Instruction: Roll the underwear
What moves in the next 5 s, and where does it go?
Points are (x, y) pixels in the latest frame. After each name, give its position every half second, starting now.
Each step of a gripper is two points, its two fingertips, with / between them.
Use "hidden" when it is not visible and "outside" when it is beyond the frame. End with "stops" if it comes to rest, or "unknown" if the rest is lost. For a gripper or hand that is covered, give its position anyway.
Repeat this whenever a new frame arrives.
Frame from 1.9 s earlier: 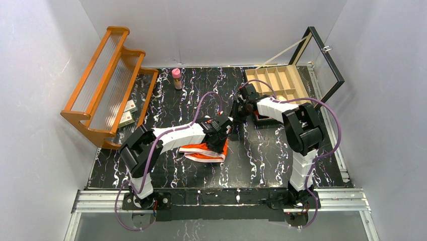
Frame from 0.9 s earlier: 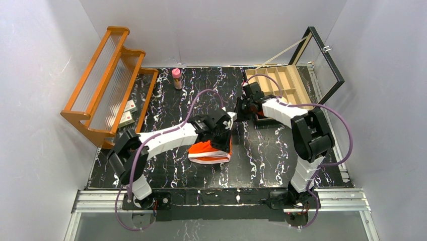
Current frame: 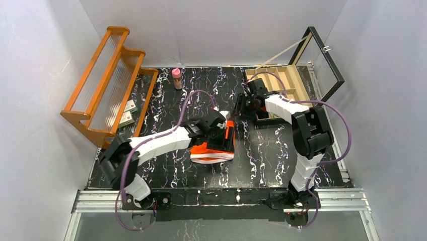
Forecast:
orange underwear with white waistband: (215, 143) (215, 143) (215, 142) (214, 143) (213, 143) (211, 143) (211, 143) (209, 142) (206, 143) stops
robot's left gripper: (222, 149)/(233, 150) (185, 151)/(199, 148) (187, 156)/(200, 152) (195, 156)/(197, 155) (193, 162)/(193, 162) (186, 153)/(196, 149) (203, 131)/(210, 129) (210, 131)/(213, 131) (198, 131)/(200, 131) (192, 131)/(198, 130) (179, 142)/(189, 138)
robot's right gripper: (231, 116)/(239, 119) (221, 121)/(223, 121) (202, 122)/(203, 122) (204, 125)/(205, 125) (205, 122)/(205, 122) (201, 114)/(207, 116) (221, 130)/(222, 130) (220, 132)/(221, 132) (224, 137)/(225, 137) (216, 129)/(223, 131) (199, 110)/(206, 111)

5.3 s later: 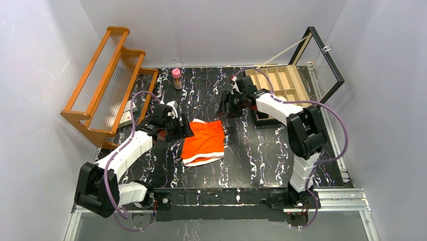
robot's left gripper: (183, 138)/(194, 134) (209, 124)/(220, 122) (216, 125)/(226, 125) (215, 127)/(221, 127) (217, 127)/(218, 127) (217, 127)/(217, 127) (210, 113)/(210, 113) (199, 108)/(199, 108) (212, 117)/(212, 117) (212, 115)/(212, 115) (186, 96)/(186, 96)
robot's right gripper: (215, 115)/(226, 117) (232, 141)/(239, 144) (238, 143)/(245, 146) (233, 145)/(240, 148) (220, 147)/(224, 148) (221, 148)/(221, 148) (211, 135)/(211, 135) (200, 129)/(200, 129) (206, 130)/(206, 130) (203, 128)/(203, 128) (188, 120)/(188, 120)

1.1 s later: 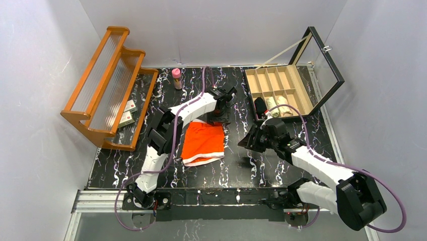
robot's left gripper: (215, 125)/(225, 125) (216, 127)/(220, 127) (217, 127)/(218, 127) (217, 127)/(217, 127) (208, 111)/(208, 111) (200, 108)/(200, 108) (212, 117)/(212, 117) (212, 115)/(212, 115) (183, 95)/(183, 95) (184, 100)/(184, 100) (202, 106)/(202, 106)
robot's right gripper: (238, 143)/(245, 146) (232, 145)/(239, 148) (220, 147)/(224, 148) (220, 148)/(220, 148) (211, 135)/(211, 135) (200, 129)/(200, 129) (207, 129)/(207, 129) (202, 128)/(202, 128) (187, 120)/(187, 120) (185, 123)/(185, 123) (209, 129)/(209, 129)

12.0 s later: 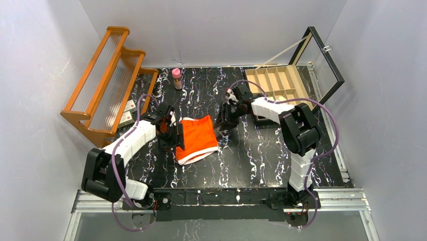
orange underwear with white waistband: (197, 140) (196, 140) (196, 139) (195, 139) (194, 140) (193, 140) (193, 140) (193, 140) (195, 138) (205, 140) (207, 141)
robot's left gripper: (173, 152)/(184, 149) (185, 134)/(190, 132) (193, 125)/(194, 124) (189, 124)/(191, 123) (189, 124)/(191, 123) (189, 124)/(191, 123) (189, 124)/(191, 123) (189, 126)/(196, 123) (190, 135)/(196, 133) (190, 143)/(196, 141) (204, 149)/(212, 147)
robot's right gripper: (214, 127)/(220, 130) (205, 118)/(205, 118) (209, 126)/(209, 126) (208, 122)/(215, 123) (207, 136)/(213, 138) (211, 146)/(214, 147) (214, 150)/(214, 150) (208, 133)/(208, 133) (202, 125)/(202, 125) (203, 124)/(207, 125) (226, 130)/(235, 134)

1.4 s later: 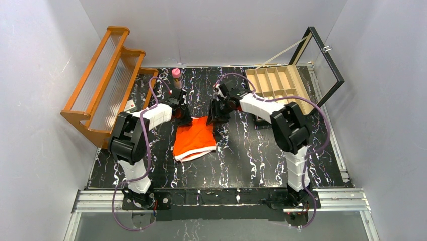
orange underwear with white waistband: (195, 139) (194, 139) (194, 140) (193, 140) (193, 140) (195, 139) (203, 140) stops
robot's left gripper: (190, 124)/(191, 123) (189, 124)/(191, 123) (189, 124)/(191, 123) (189, 124)/(191, 123) (189, 125)/(194, 124) (190, 124)/(197, 122) (189, 143)/(194, 141) (203, 149)/(210, 147) (199, 135)/(210, 132) (204, 120)/(216, 115) (208, 121)/(220, 118)
robot's right gripper: (207, 123)/(213, 124) (208, 133)/(215, 136) (208, 143)/(214, 145) (214, 150)/(214, 150) (212, 144)/(215, 146) (202, 125)/(202, 125) (203, 124)/(204, 124) (215, 124)/(224, 127) (225, 135)/(233, 138) (225, 140)/(231, 142) (225, 142)/(229, 144)

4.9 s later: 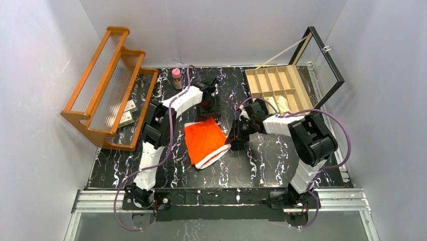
orange underwear with white waistband: (206, 142) (204, 142) (204, 142) (204, 141) (198, 139) (193, 141) (190, 143) (188, 144) (187, 145) stops
robot's left gripper: (208, 121)/(219, 119) (208, 122)/(214, 121) (211, 122)/(211, 121) (212, 121)/(213, 121) (199, 113)/(200, 112) (189, 114)/(189, 113) (178, 121)/(182, 117) (171, 128)/(179, 121) (179, 130)/(180, 129) (178, 131)/(178, 131) (167, 131)/(175, 124)
robot's right gripper: (225, 143)/(229, 145) (224, 146)/(227, 148) (225, 147)/(226, 148) (221, 139)/(222, 139) (209, 144)/(210, 143) (193, 147)/(194, 147) (190, 156)/(191, 155) (188, 157)/(189, 157) (188, 157)/(189, 157) (184, 160)/(185, 160) (185, 162)/(186, 161)

